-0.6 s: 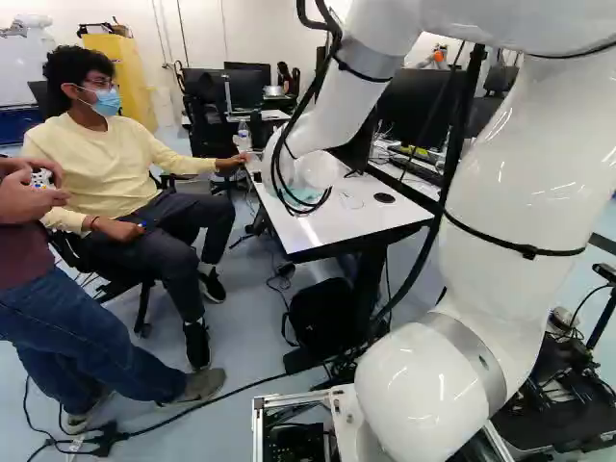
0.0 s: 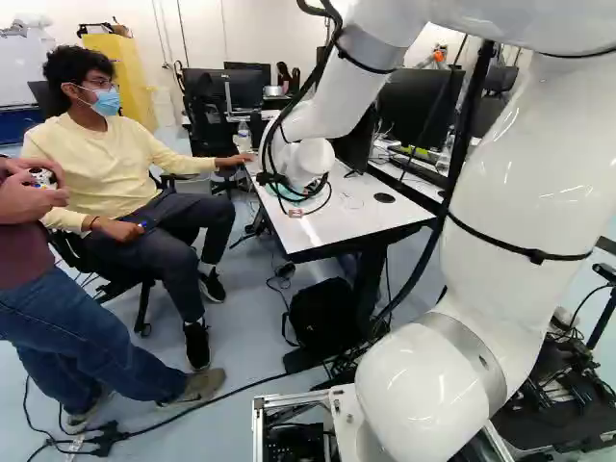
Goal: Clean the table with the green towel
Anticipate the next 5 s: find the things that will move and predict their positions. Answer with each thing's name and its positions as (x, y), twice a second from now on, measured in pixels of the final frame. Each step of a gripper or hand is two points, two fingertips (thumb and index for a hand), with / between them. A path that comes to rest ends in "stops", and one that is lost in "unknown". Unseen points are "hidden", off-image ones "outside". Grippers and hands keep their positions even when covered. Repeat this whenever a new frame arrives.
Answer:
seated person's right hand (as seen): (247, 161)/(256, 156) (246, 161)/(254, 156) (245, 161)/(252, 156) (244, 161)/(249, 156) (244, 161)/(249, 156) (246, 161)/(254, 156) (244, 161)/(251, 156) (244, 161)/(250, 156) (244, 161)/(251, 156) (242, 159)/(247, 154) (201, 140)/(203, 133)
robot's right gripper: (264, 185)/(302, 192) (279, 170)/(316, 180) (302, 158)/(336, 177) (317, 157)/(345, 185) (313, 154)/(336, 186) (294, 146)/(315, 182) (293, 132)/(313, 167) (305, 137)/(328, 167) (307, 147)/(335, 169) (295, 162)/(328, 176) (283, 175)/(317, 178)

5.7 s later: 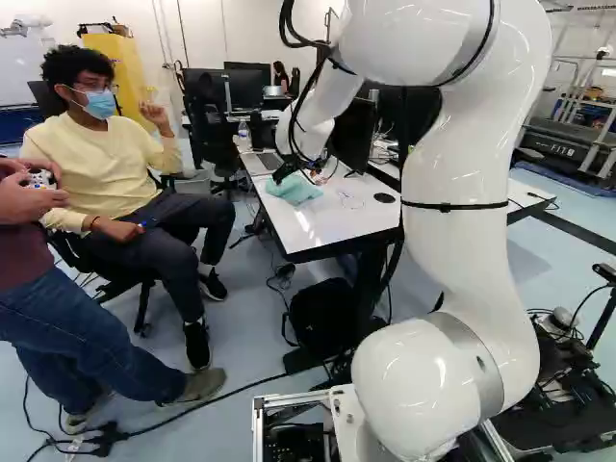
clear plastic water bottle: (244, 137) (244, 137) (244, 137) (244, 137) (244, 137) (244, 137) (244, 137) (244, 137) (244, 137) (244, 137) (221, 118)
blue-capped marker: (138, 226) (138, 226) (138, 226) (138, 226) (138, 226) (138, 226) (138, 226) (138, 226) (138, 226) (138, 226) (141, 211)
seated person's left hand (as seen): (141, 226)/(142, 232) (141, 226)/(142, 232) (141, 226)/(142, 232) (141, 226)/(142, 232) (141, 226)/(142, 232) (141, 226)/(142, 232) (141, 226)/(142, 232) (141, 226)/(142, 232) (141, 226)/(142, 232) (141, 226)/(143, 232) (143, 210)/(147, 217)
seated person's right hand (as seen): (143, 113)/(141, 104) (141, 115)/(138, 107) (138, 117)/(136, 109) (136, 119)/(134, 112) (133, 119)/(130, 111) (131, 119)/(126, 109) (142, 117)/(137, 108) (171, 113)/(169, 106) (200, 109)/(201, 103) (240, 142)/(242, 135) (220, 125)/(229, 121)
robot's right gripper: (278, 185)/(309, 176) (277, 193)/(304, 176) (277, 203)/(297, 178) (276, 203)/(295, 176) (289, 200)/(317, 181) (301, 204)/(333, 192) (291, 195)/(324, 182) (297, 196)/(330, 186) (306, 209)/(341, 207) (303, 211)/(338, 207) (299, 213)/(332, 200)

